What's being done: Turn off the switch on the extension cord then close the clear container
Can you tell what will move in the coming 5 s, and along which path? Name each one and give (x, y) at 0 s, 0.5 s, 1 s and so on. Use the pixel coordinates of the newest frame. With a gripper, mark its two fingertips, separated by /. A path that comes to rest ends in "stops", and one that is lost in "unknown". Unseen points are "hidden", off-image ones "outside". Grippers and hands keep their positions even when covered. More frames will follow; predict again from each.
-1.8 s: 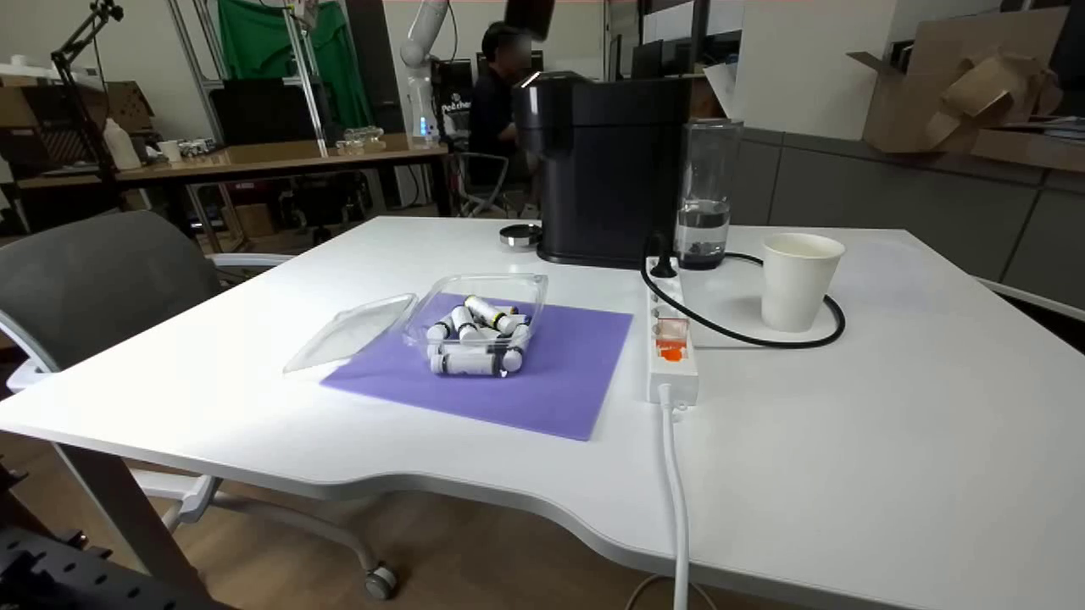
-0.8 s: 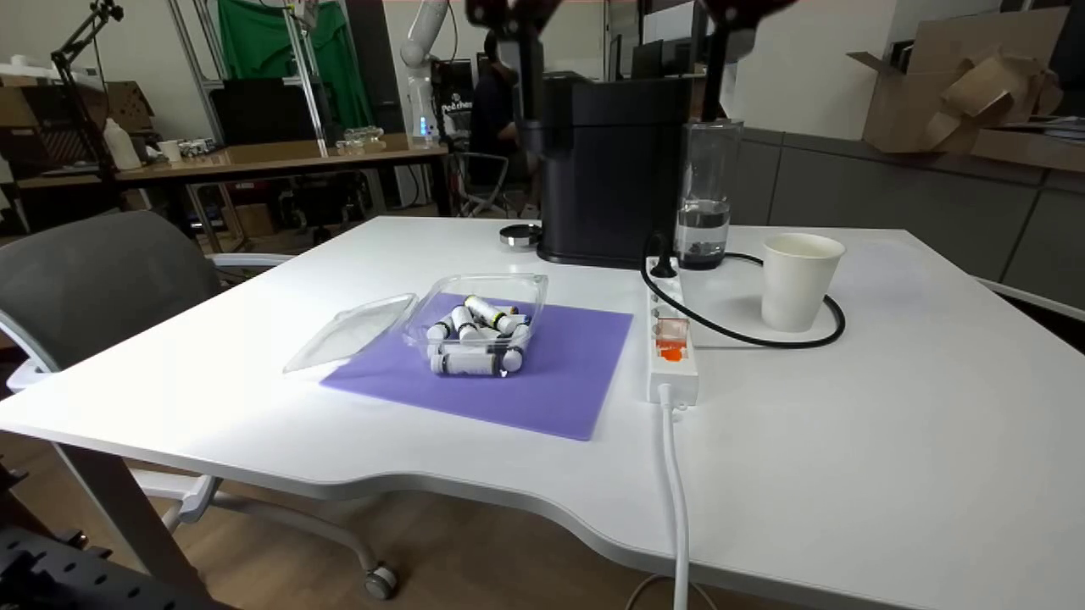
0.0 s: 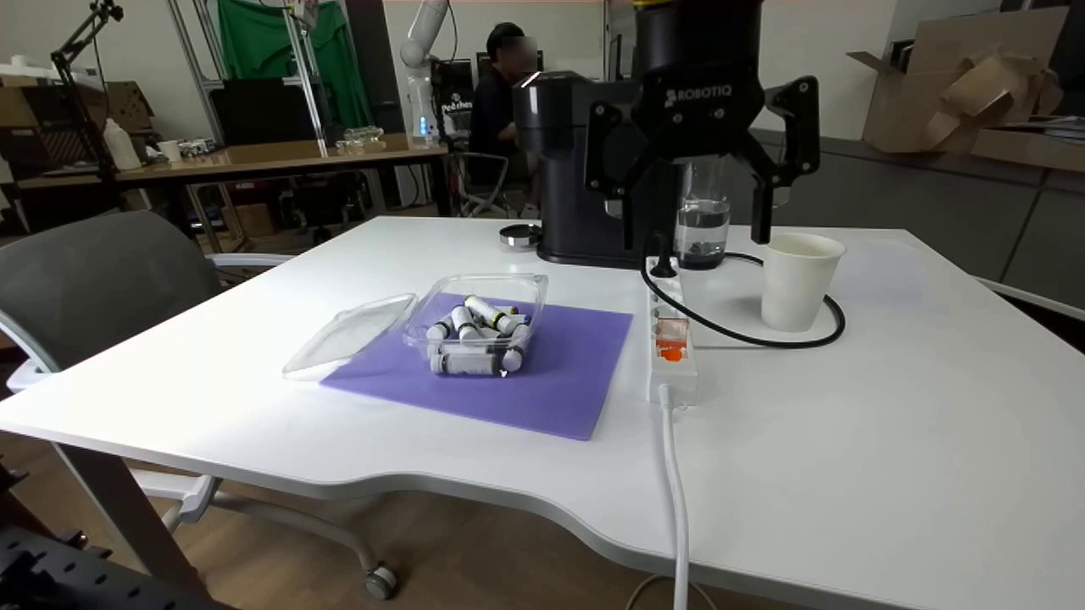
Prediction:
gripper: (755, 243)/(634, 250) (760, 268)/(660, 279) (719, 318)/(682, 322) (682, 330)/(681, 330) (679, 337)/(678, 337) (679, 355)/(679, 355) (679, 354)/(679, 354) (681, 357)/(681, 357) (678, 355)/(678, 355) (651, 314)/(636, 315) (627, 264)/(573, 276)

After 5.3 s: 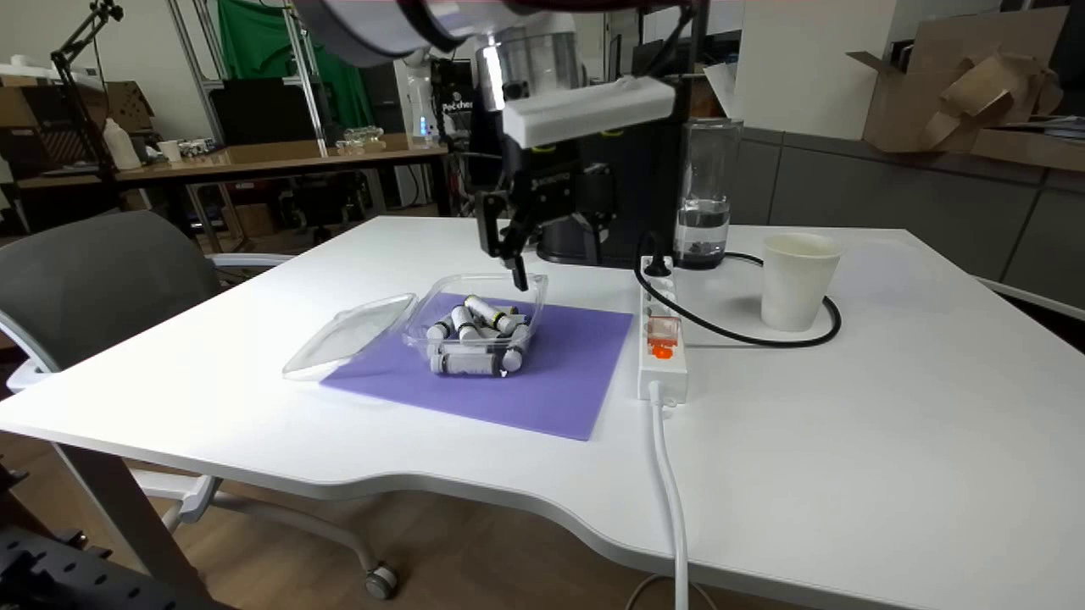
clear hinged container lid: (349, 334) (349, 334) (349, 334) (349, 334) (349, 334) (350, 333) (352, 331) (355, 324) (363, 304) (379, 280) (395, 257)
gripper: (592, 266)/(525, 289) (479, 293)/(416, 327) (467, 291)/(403, 326) (460, 282)/(407, 324) (398, 287)/(357, 333) (373, 319)/(332, 367) (373, 330)/(339, 380) (371, 307)/(349, 359) (355, 276)/(335, 326) (361, 233)/(337, 286) (409, 229)/(373, 284)

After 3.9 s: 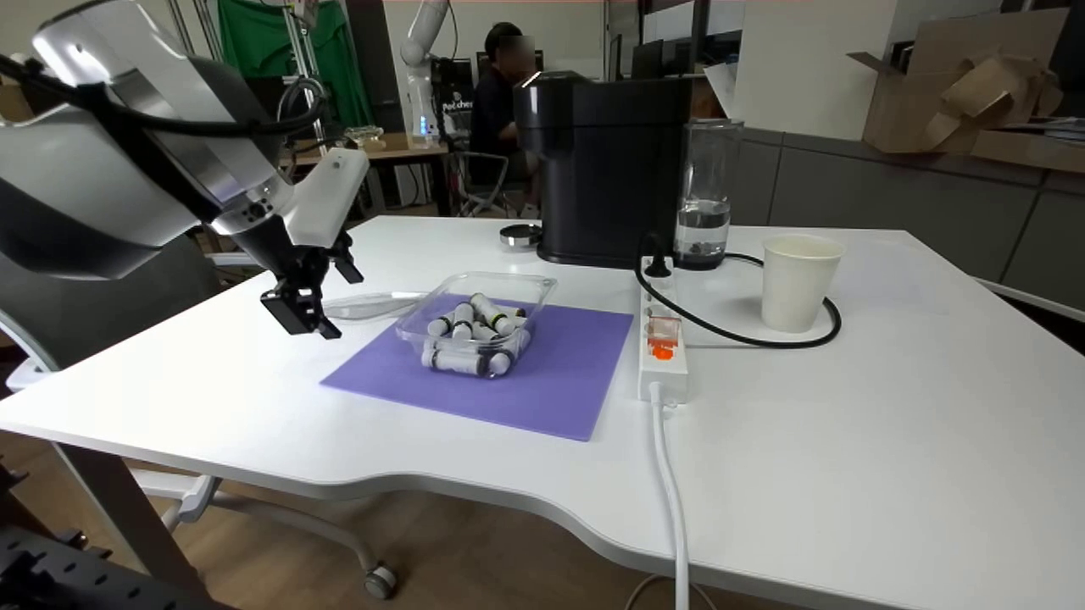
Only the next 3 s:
clear hinged container lid: (361, 307) (377, 283) (393, 260) (405, 240) (426, 237) (461, 266) (476, 297)
gripper: (356, 282)/(336, 332) (358, 237)/(335, 289) (403, 229)/(369, 284) (429, 187)/(387, 241) (449, 173)/(403, 225) (523, 191)/(469, 238) (556, 240)/(490, 272)

